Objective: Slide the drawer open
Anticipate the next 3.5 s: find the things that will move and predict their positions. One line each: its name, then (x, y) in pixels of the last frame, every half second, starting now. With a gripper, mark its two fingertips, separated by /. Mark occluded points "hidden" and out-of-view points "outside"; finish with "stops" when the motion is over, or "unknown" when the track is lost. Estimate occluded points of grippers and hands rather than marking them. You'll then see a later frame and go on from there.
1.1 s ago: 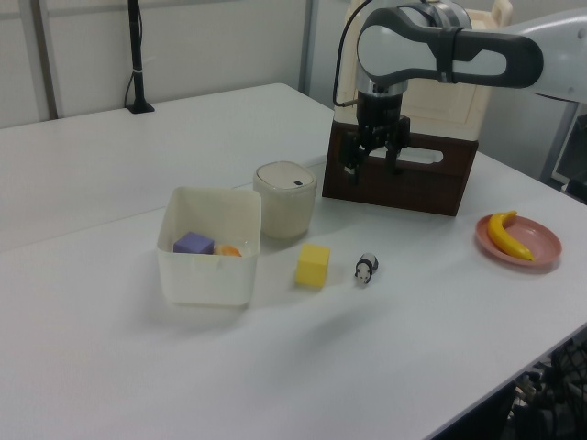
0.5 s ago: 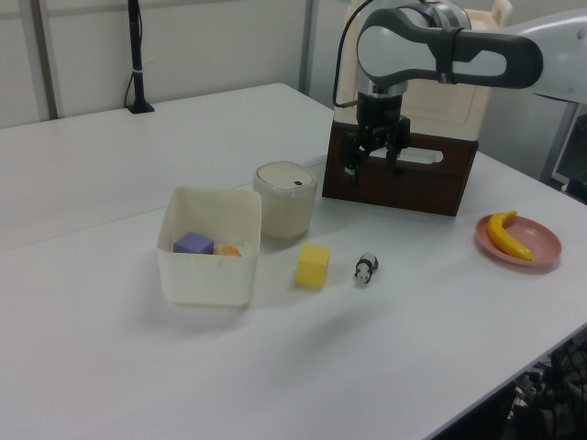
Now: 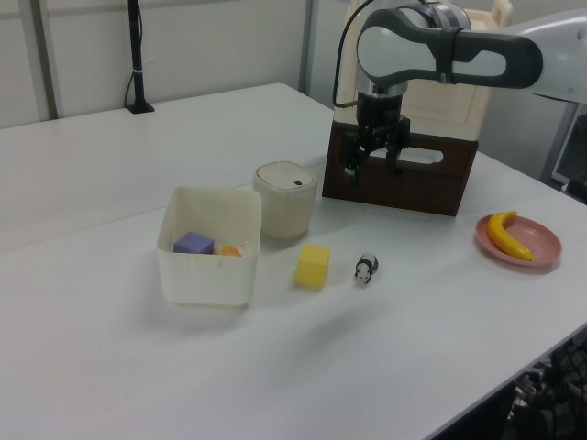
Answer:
dark brown drawer with white handle: (402, 154) (402, 154) (402, 154) (402, 154) (402, 154) (402, 156) (401, 162) (401, 168)
gripper: (389, 171)/(355, 183) (393, 173)/(372, 190) (403, 160)/(390, 181) (415, 143)/(402, 167) (421, 145)/(407, 169) (409, 156)/(397, 180) (400, 172)/(394, 195) (393, 179)/(390, 200)

